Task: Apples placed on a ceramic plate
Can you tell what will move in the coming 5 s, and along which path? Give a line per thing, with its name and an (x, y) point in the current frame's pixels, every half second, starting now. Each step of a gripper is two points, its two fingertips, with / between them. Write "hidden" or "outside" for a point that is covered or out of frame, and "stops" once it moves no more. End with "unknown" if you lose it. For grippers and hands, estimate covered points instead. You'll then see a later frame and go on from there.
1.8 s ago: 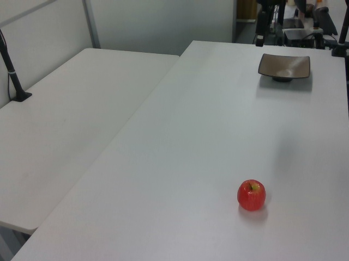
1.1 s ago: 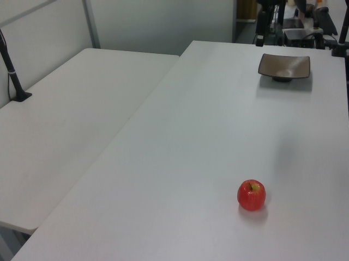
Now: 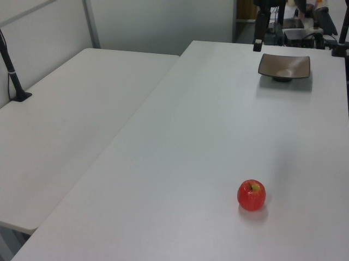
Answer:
red apple: (251, 195) (251, 195) (251, 195) (251, 195) (251, 195) (251, 195) (251, 195) (251, 195) (251, 195) (250, 192) (247, 162)
gripper: (260, 42)/(256, 52) (258, 46)/(256, 56) (263, 82)/(265, 96) (257, 122)/(259, 141) (251, 152)/(250, 175) (254, 163)/(254, 188) (252, 172)/(253, 197) (251, 177)/(253, 203) (252, 185)/(255, 211) (253, 189)/(255, 209) (247, 165)/(246, 184)

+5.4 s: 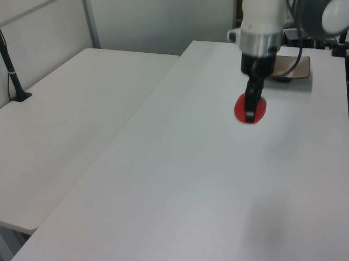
red apple: (250, 108) (269, 56) (277, 27) (281, 27) (279, 45) (279, 56) (282, 65) (283, 67) stops
gripper: (254, 108)/(250, 122) (273, 57)/(272, 66) (280, 28)/(280, 34) (281, 30)/(281, 36) (281, 45)/(283, 53) (280, 56)/(282, 64) (282, 62)/(285, 71) (280, 60)/(285, 70) (276, 34)/(276, 45) (279, 7)/(274, 13) (269, 16)/(262, 22)

